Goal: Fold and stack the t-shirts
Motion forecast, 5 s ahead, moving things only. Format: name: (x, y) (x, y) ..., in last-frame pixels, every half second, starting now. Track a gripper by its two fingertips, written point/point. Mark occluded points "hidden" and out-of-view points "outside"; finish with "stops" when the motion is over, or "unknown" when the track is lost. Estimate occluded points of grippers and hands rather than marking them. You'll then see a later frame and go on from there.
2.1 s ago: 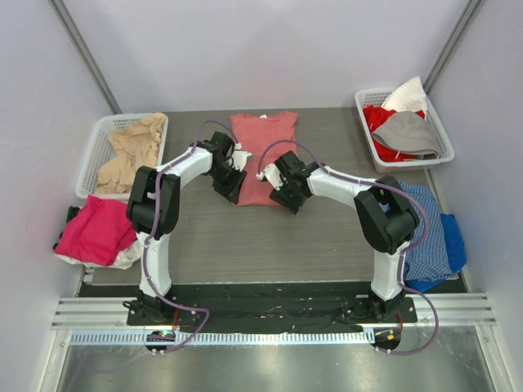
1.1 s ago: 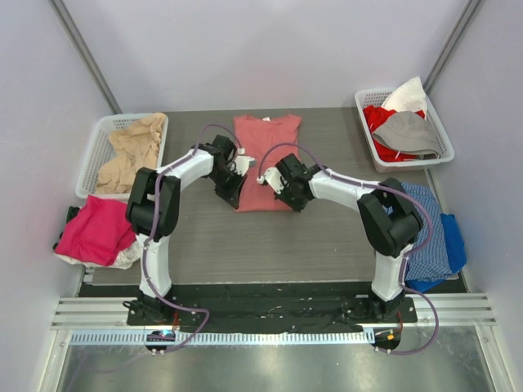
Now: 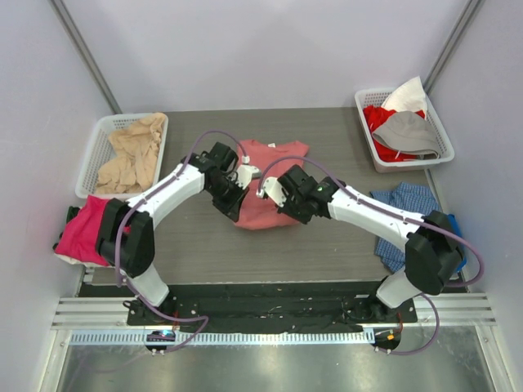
salmon pink t-shirt: (271, 185) (271, 177) (272, 169) (272, 165) (270, 160) (271, 154) (275, 146) (282, 144) stops
robot's left gripper: (237, 220)/(237, 220) (240, 185)/(240, 185) (244, 161)/(244, 161) (242, 147)/(242, 147) (241, 145)/(241, 145) (241, 138)/(242, 138) (241, 122)/(241, 122) (228, 129)/(236, 132) (232, 140)/(239, 143) (239, 121)/(247, 125) (260, 140)/(266, 145)
robot's right gripper: (298, 215)/(298, 215) (302, 182)/(302, 182) (304, 161)/(304, 161) (303, 148)/(303, 148) (301, 144)/(301, 144) (301, 138)/(301, 138) (304, 128)/(304, 128) (316, 137)/(320, 133) (314, 137)/(324, 127) (312, 138)/(326, 125) (313, 136)/(330, 124)

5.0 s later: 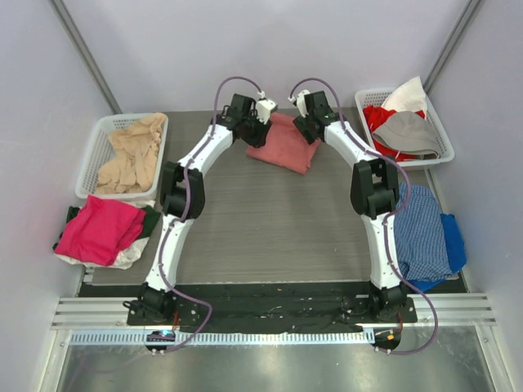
salmon pink t-shirt: (282, 143) (282, 143) (281, 143) (281, 143) (280, 144) (282, 151) (289, 176) (295, 194) (295, 195) (297, 197) (299, 199)
robot's left gripper: (259, 139)/(265, 143) (249, 141)/(258, 148) (241, 139)/(251, 145) (239, 145)/(249, 151) (238, 148)/(247, 154) (238, 148)/(246, 155) (231, 151)/(240, 159) (246, 185)/(254, 187) (254, 195)/(260, 194) (260, 195)/(267, 194) (273, 201)/(280, 201)
robot's right gripper: (312, 136)/(329, 124) (317, 139)/(339, 125) (305, 131)/(327, 117) (289, 146)/(309, 132) (286, 159)/(304, 144) (287, 163)/(304, 148) (299, 191)/(313, 174) (306, 211)/(319, 193) stops

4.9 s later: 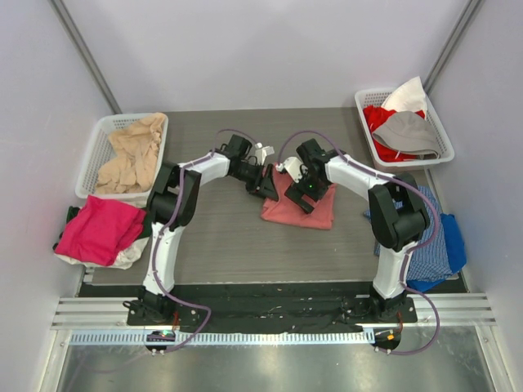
salmon pink t-shirt: (299, 198) (300, 199) (300, 199) (284, 200) (264, 200) (222, 199) (180, 201) (141, 205) (125, 215) (106, 222) (98, 225)
robot's left gripper: (273, 200)/(279, 200) (274, 202)/(277, 202) (275, 203)/(275, 203) (266, 206)/(266, 206) (239, 199)/(240, 199) (205, 194)/(205, 195) (160, 186)/(160, 186) (116, 199)/(117, 199) (92, 221)/(92, 221) (67, 235)/(68, 235) (59, 234)/(59, 234)
robot's right gripper: (306, 212)/(319, 193) (306, 212)/(319, 193) (307, 213)/(320, 193) (314, 201)/(330, 179) (321, 213)/(336, 191) (321, 216)/(337, 195) stops

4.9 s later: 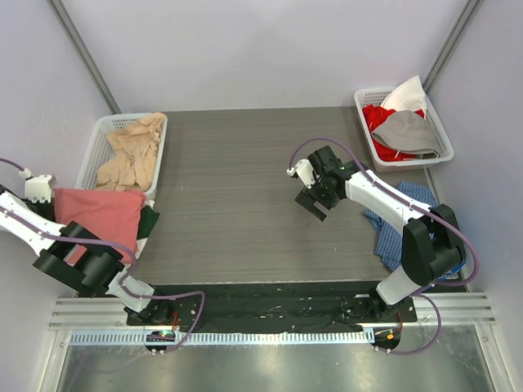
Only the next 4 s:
robot's left gripper: (59, 235)/(59, 235) (48, 233)/(65, 232) (41, 216)/(62, 215) (74, 214)/(90, 214) (72, 221)/(86, 220) (88, 210)/(103, 210) (131, 196)/(147, 199) (172, 172)/(187, 173) (177, 150)/(195, 151)
robot's right gripper: (319, 216)/(335, 195) (316, 218)/(332, 197) (316, 219)/(331, 197) (315, 221)/(331, 199) (317, 221)/(332, 199) (318, 213)/(335, 192) (327, 188)/(352, 172) (334, 164)/(362, 154) (339, 149)/(369, 143)

